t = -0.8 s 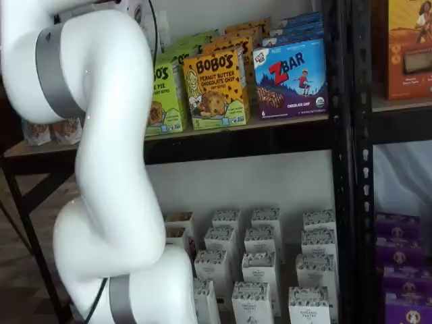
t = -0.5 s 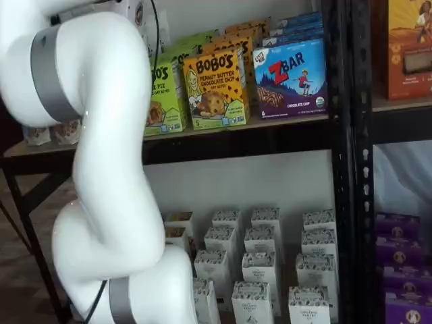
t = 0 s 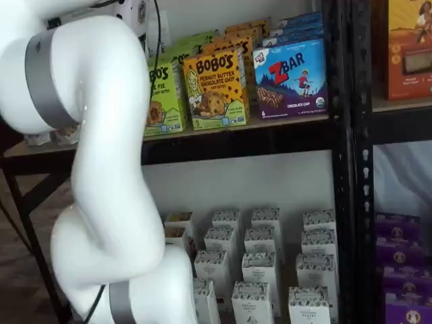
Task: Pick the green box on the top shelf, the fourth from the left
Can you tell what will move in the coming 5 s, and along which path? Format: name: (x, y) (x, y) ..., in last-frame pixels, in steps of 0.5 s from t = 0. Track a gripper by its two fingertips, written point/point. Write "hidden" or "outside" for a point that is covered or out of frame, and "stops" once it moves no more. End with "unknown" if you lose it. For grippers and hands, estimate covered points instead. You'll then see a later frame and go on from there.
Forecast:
robot gripper: (130, 84)/(146, 80) (132, 81)/(147, 76) (134, 76)/(149, 72) (140, 74)/(155, 71) (148, 77)/(161, 74) (156, 80)/(168, 78) (158, 84)/(169, 81) (158, 88)/(169, 85) (159, 90)/(169, 87) stops

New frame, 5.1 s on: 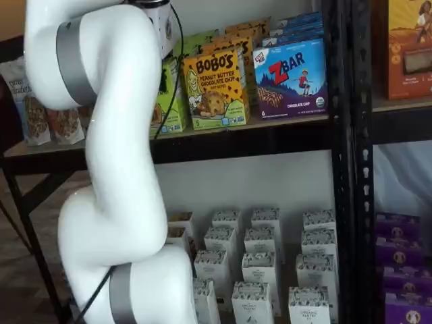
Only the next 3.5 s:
green Bobo's oat bites box: (161, 99) (160, 98) (160, 98) (160, 97) (156, 93) (153, 90) (152, 87) (151, 84)
robot gripper: (162, 90)/(168, 87) (163, 90)/(167, 87) (163, 90)/(167, 87) (162, 90)/(167, 87) (157, 85)/(164, 81) (154, 80)/(162, 77) (154, 77)/(162, 74) (153, 73)/(161, 70)

